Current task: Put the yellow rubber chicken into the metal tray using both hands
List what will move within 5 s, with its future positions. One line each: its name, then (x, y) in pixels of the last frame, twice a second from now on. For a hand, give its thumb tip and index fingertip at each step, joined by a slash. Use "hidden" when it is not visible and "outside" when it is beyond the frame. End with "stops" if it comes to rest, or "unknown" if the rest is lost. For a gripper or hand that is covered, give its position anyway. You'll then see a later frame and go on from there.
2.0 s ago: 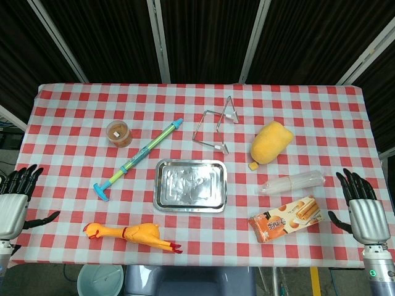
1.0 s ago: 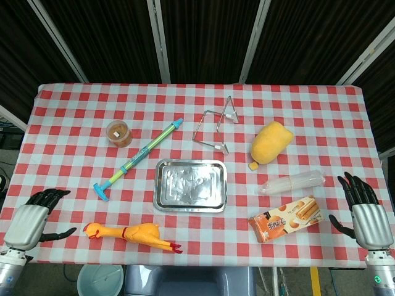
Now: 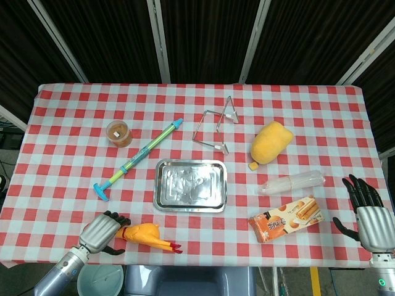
yellow rubber chicken: (135, 235) (135, 235) (137, 233) (139, 225) (138, 192) (163, 176) (194, 175) (213, 175) (219, 181) stops
left robot hand: (125, 250)/(130, 223) (125, 243)/(127, 223) (129, 239)/(130, 224) (132, 230)/(134, 217) (130, 198)/(132, 183) (154, 182)/(158, 166) (187, 179)/(191, 163) (204, 179)/(210, 163) (212, 185)/(219, 169) (212, 187)/(219, 171) (211, 189)/(219, 173)
right robot hand: (334, 218)/(343, 179) (334, 218)/(344, 179) (335, 217)/(344, 178) (324, 216)/(332, 175) (294, 216)/(297, 169) (262, 212)/(260, 165) (239, 207)/(233, 163) (230, 203)/(224, 160) (230, 196)/(225, 154) (230, 194)/(225, 162) (230, 194)/(228, 172)

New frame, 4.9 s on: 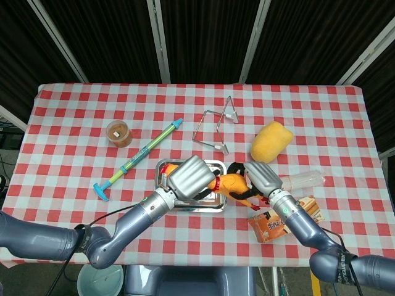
yellow rubber chicken: (220, 184) (221, 183) (222, 179) (224, 180) (225, 181) (224, 181) (223, 182) (219, 182) (207, 182) (185, 179) (183, 186)
left robot hand: (211, 189)/(218, 173) (212, 189)/(219, 173) (209, 182)/(217, 167) (212, 182)/(220, 168) (215, 183)/(222, 169) (214, 185)/(221, 171) (212, 186)/(220, 173) (208, 186)/(214, 172) (196, 186)/(200, 172) (174, 185)/(175, 171) (172, 193)/(175, 175)
right robot hand: (230, 194)/(228, 172) (231, 193)/(229, 172) (241, 200)/(233, 166) (242, 202)/(234, 163) (242, 197)/(235, 164) (239, 189)/(234, 170) (240, 192)/(233, 170) (248, 204)/(238, 158) (265, 196)/(259, 150) (279, 187)/(280, 139) (282, 187)/(285, 140)

